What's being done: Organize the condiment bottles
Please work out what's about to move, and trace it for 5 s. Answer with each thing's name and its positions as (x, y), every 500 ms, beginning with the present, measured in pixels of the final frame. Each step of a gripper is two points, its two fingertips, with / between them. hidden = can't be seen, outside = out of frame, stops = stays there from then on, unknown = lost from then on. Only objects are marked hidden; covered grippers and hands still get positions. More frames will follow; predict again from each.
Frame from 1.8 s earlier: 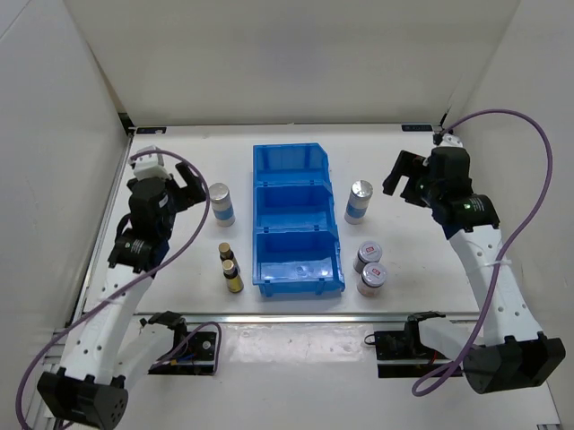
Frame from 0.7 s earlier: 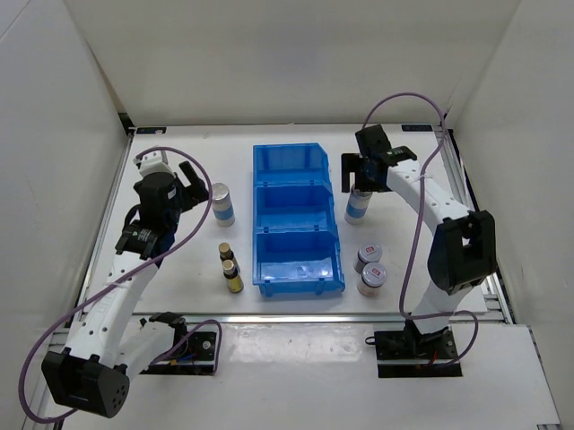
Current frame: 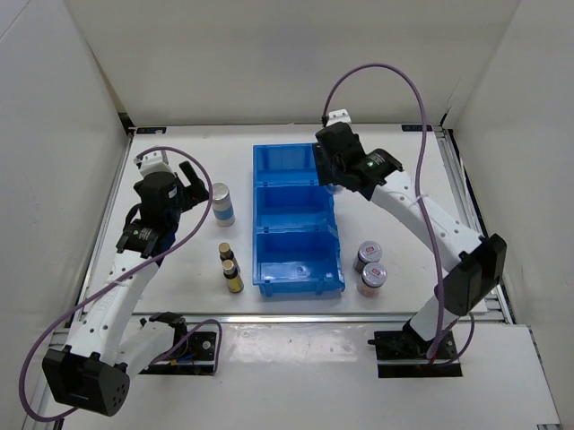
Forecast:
silver-capped shaker with blue label: (335, 176) (323, 196) (319, 202) (316, 205) stops
silver-capped shaker with blue label: (222, 204) (222, 204) (222, 204) (222, 204) (221, 204) (228, 193) (260, 192) (284, 201) (285, 206) stops
robot's left gripper: (171, 194)/(201, 182) (171, 194)/(201, 182) (176, 196)/(205, 185) (202, 203)/(229, 197) (207, 198)/(234, 193) (210, 194)/(231, 192) (256, 169)/(279, 171) (274, 196)/(295, 198) (256, 184)/(286, 186) (207, 214)/(239, 213) (205, 246)/(237, 243)
robot's right gripper: (327, 173)/(349, 168) (312, 191)/(333, 186) (305, 201)/(331, 197) (319, 177)/(352, 173) (330, 187)/(364, 181) (342, 190)/(377, 184) (376, 210)/(415, 207) (377, 220)/(415, 216) (378, 224)/(416, 221) (375, 237)/(412, 233) (370, 240)/(406, 236)

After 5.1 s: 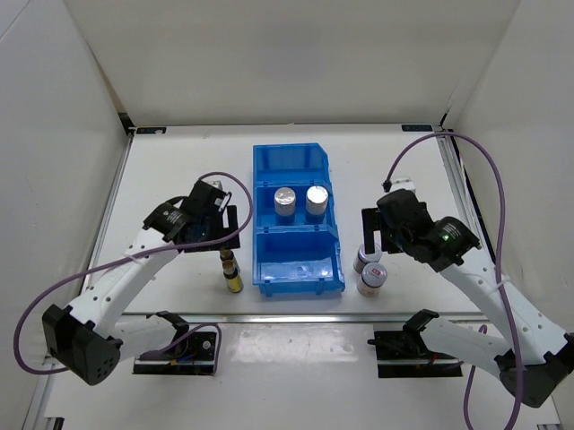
small brown bottle with yellow label: (229, 259) (227, 257) (257, 251) (287, 246) (316, 241) (320, 244) stops
robot's left gripper: (205, 247)/(236, 245) (219, 250)/(229, 249) (222, 214)/(234, 214) (293, 205)/(304, 210) (311, 229)/(320, 236) (310, 232)/(332, 247) (264, 196)/(297, 210) (216, 269)/(247, 272) (211, 274)/(240, 274) (218, 262)/(238, 261) (220, 265)/(241, 265)

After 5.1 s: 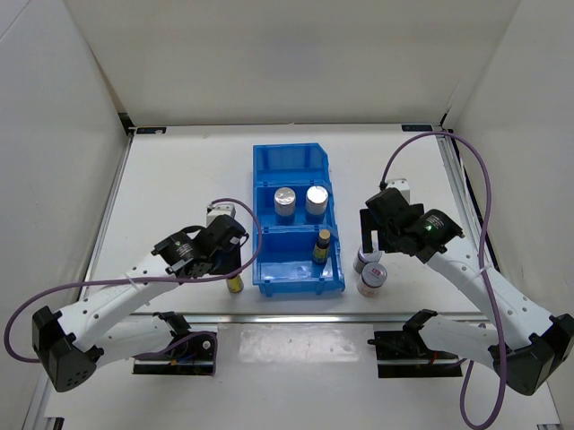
small brown bottle with yellow label: (232, 276) (234, 273) (246, 247) (268, 240) (289, 249) (293, 260) stops
short dark jar with white lid: (368, 257) (368, 257) (368, 257) (368, 257) (368, 257) (368, 257) (368, 257) (368, 257) (368, 257) (372, 246) (385, 216)
robot's left gripper: (223, 265)/(238, 265) (225, 259)/(237, 259) (240, 232)/(252, 234) (261, 224)/(274, 227) (282, 233)/(294, 236) (286, 251)/(297, 254) (279, 249)/(310, 255) (259, 221)/(293, 228) (199, 203)/(235, 204) (173, 212)/(210, 211) (165, 224)/(201, 223)
robot's right gripper: (371, 242)/(407, 239) (371, 242)/(407, 239) (371, 242)/(407, 239) (371, 243)/(407, 240) (371, 243)/(407, 240) (371, 243)/(407, 240) (370, 244)/(406, 240) (362, 250)/(397, 247) (354, 247)/(387, 248) (353, 253)/(379, 256) (374, 231)/(397, 234)

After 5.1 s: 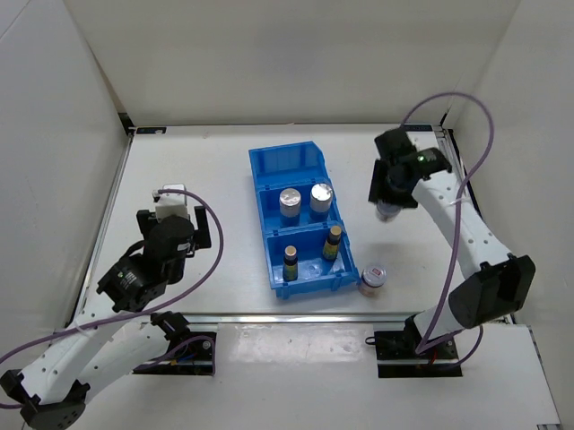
short dark jar with white lid: (388, 207) (344, 144) (316, 157) (308, 164) stops
short pinkish jar with white lid: (371, 279) (371, 279) (371, 279) (371, 279) (371, 279) (371, 279) (371, 279) (371, 279) (371, 279) (375, 263) (360, 205)
robot's right gripper: (378, 202)/(402, 206) (334, 137)/(356, 139) (299, 150)/(318, 148) (300, 164)/(317, 161) (302, 158)/(327, 155) (375, 169)/(408, 176) (364, 250)/(394, 260) (354, 273)/(382, 283) (356, 275)/(382, 281) (365, 273)/(389, 277) (361, 197)/(387, 198)

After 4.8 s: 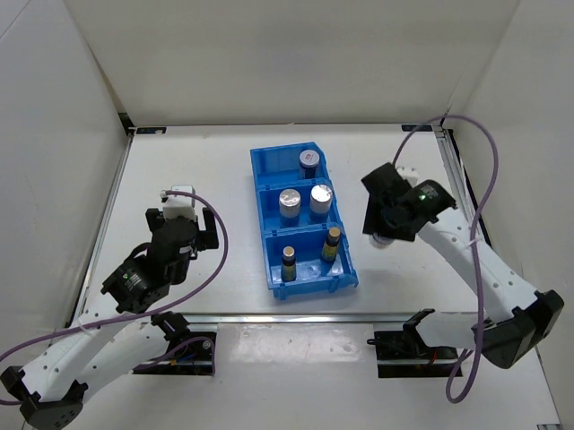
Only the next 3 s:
short pinkish jar with white lid: (383, 234) (334, 172) (314, 168) (295, 165) (281, 169) stops
robot's right gripper: (372, 231)/(397, 235) (322, 170)/(345, 166) (284, 160)/(303, 153) (284, 172)/(300, 166) (273, 158)/(297, 150) (345, 132)/(382, 128) (374, 219)/(410, 220)

